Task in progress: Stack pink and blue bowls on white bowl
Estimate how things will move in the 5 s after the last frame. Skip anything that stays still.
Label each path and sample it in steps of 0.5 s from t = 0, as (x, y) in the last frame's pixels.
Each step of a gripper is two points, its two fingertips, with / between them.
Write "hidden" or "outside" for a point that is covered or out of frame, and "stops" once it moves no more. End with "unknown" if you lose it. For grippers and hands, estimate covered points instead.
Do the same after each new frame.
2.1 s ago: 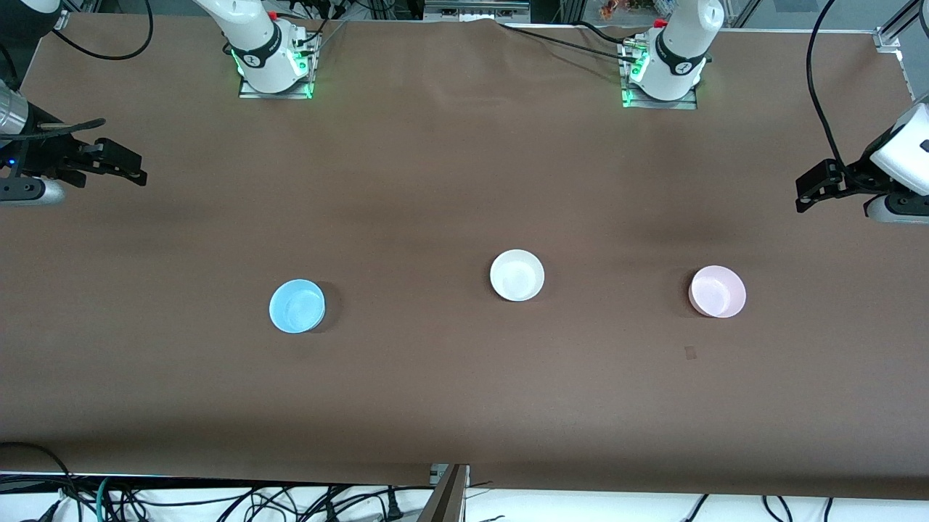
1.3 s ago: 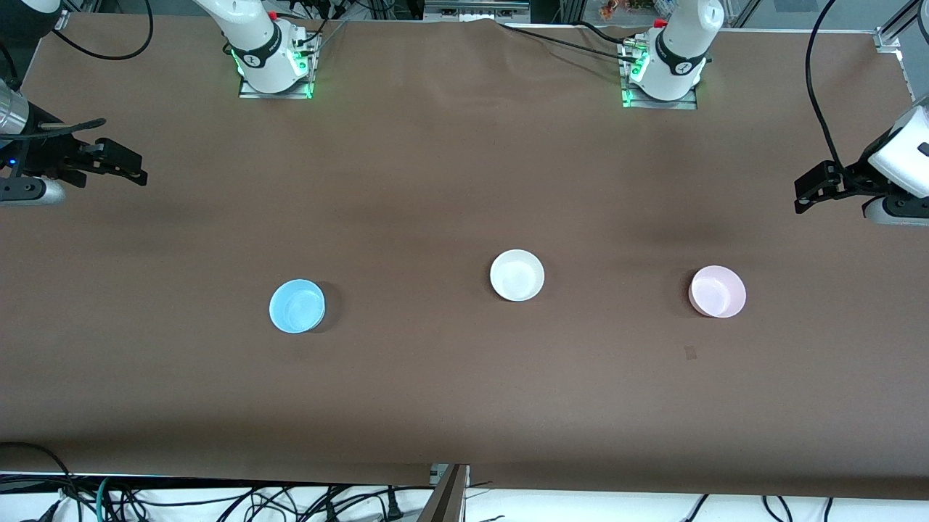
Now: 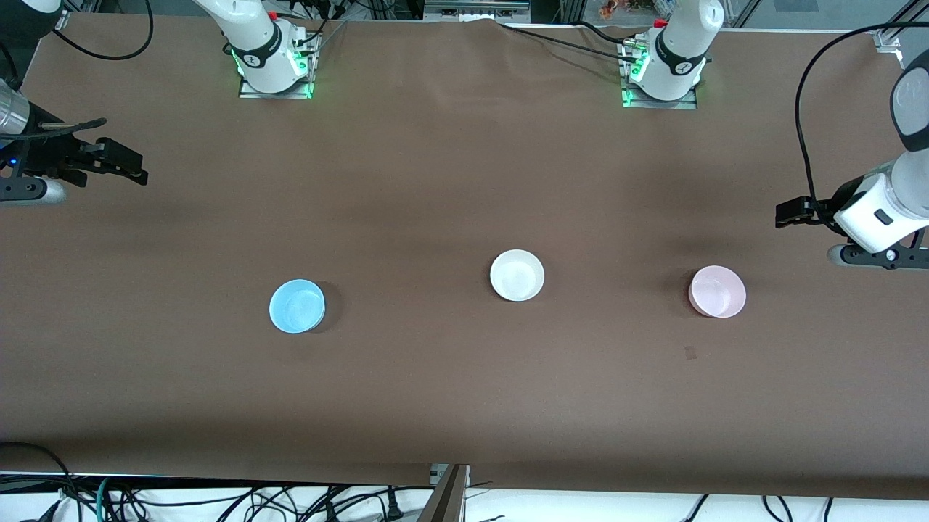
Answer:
pink bowl: (717, 291) (717, 291) (717, 291) (717, 291) (717, 291) (707, 284) (697, 276) (631, 270) (546, 265) (519, 266) (517, 269)
robot's left gripper: (778, 222)/(832, 225) (735, 259)/(780, 264) (714, 277)/(754, 286) (713, 283)/(752, 291) (727, 286)/(742, 289) (737, 289)/(738, 289) (726, 285)/(727, 285) (651, 273)/(652, 274) (560, 266)/(561, 266) (542, 272)/(544, 272) (539, 272)/(541, 272)
robot's right gripper: (87, 181)/(143, 180) (87, 181)/(143, 180) (88, 181)/(144, 179) (91, 182)/(147, 179) (91, 182)/(147, 179) (91, 182)/(147, 179) (91, 182)/(147, 180) (91, 182)/(147, 180) (86, 182)/(142, 180) (83, 185)/(140, 183) (100, 205)/(154, 203)

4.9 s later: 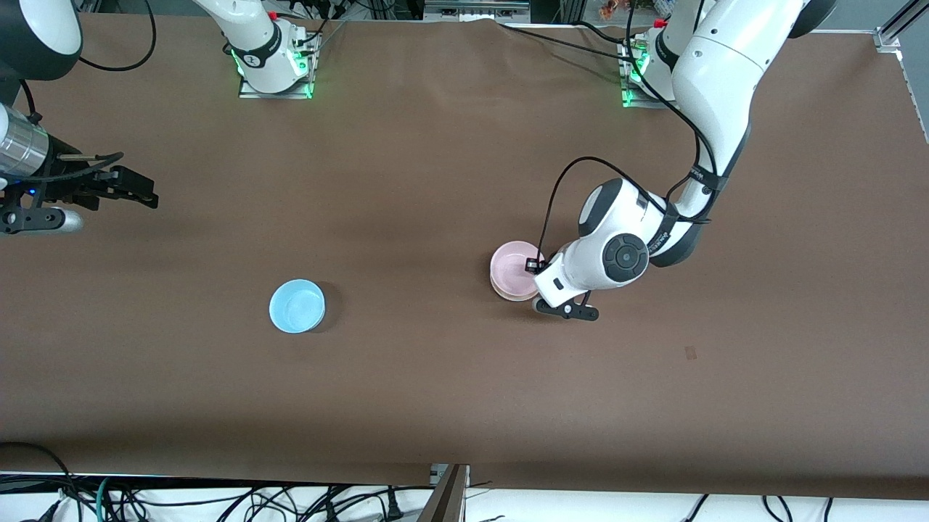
blue bowl: (298, 306) (298, 306) (298, 306) (298, 306) (298, 306) (298, 305) (298, 305) (298, 304) (310, 297) (392, 255) (473, 227)
robot's left gripper: (540, 272)/(541, 272) (532, 275)/(544, 277) (566, 280)/(608, 287) (668, 274)/(718, 282) (739, 218)/(798, 223) (759, 219)/(819, 222) (785, 190)/(842, 189) (756, 179)/(814, 181) (754, 179)/(812, 182) (742, 181)/(800, 185) (741, 181)/(798, 185)
robot's right gripper: (99, 204)/(153, 202) (131, 212)/(183, 208) (159, 230)/(206, 226) (203, 277)/(246, 274) (239, 311)/(278, 306) (248, 306)/(285, 303) (257, 304)/(285, 303) (272, 304)/(275, 304) (276, 297)/(277, 298) (363, 255)/(364, 255) (465, 205)/(466, 206)

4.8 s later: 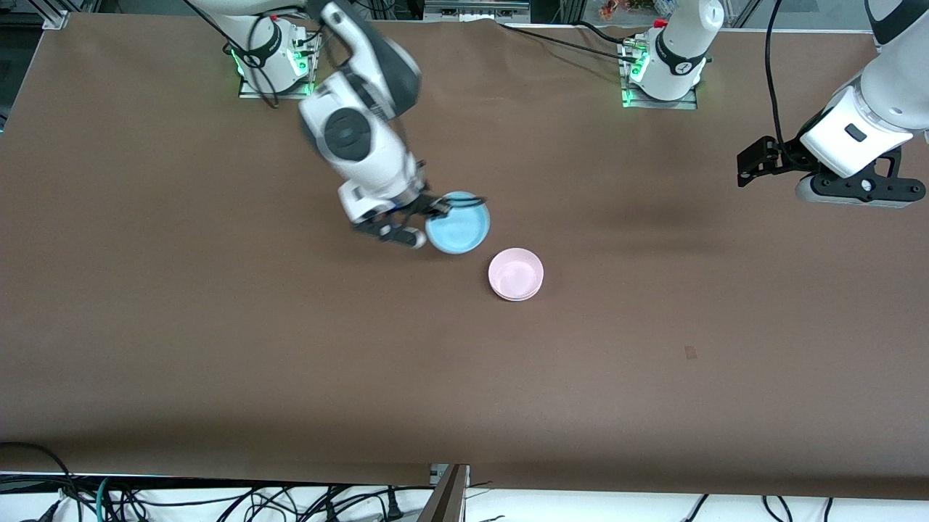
blue bowl: (457, 222) (496, 236) (509, 253) (512, 261) (515, 267) stops
robot's right gripper: (431, 216)/(432, 216) (477, 225)/(478, 225) (484, 246)/(485, 246) (487, 257)/(488, 257) (489, 259)/(491, 260) (493, 262)/(494, 262) (491, 263)/(493, 264) (485, 258)/(512, 270) (440, 237)/(480, 253) (266, 190)/(317, 198) (180, 169)/(234, 165)

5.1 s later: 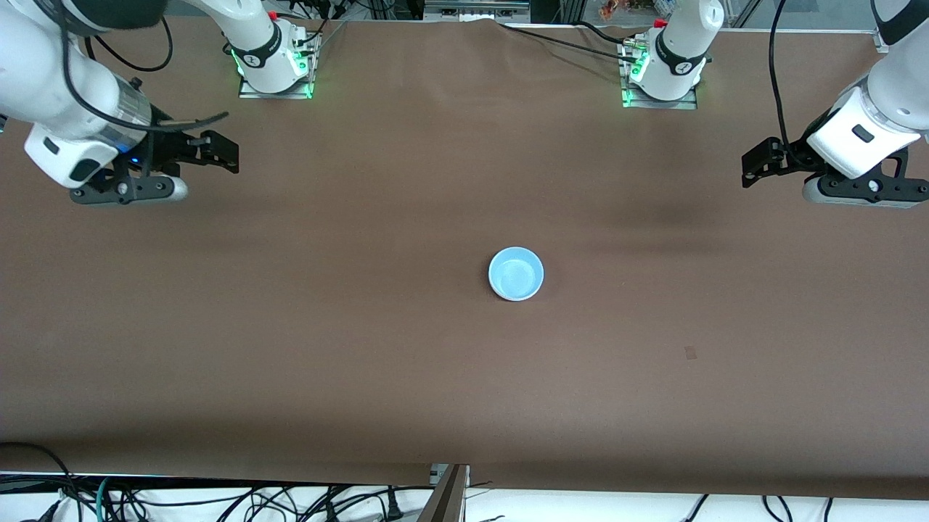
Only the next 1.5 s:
robot's right gripper: (179, 173)/(233, 168) (136, 183)/(190, 177) (142, 180)/(195, 171) (139, 179)/(192, 168)

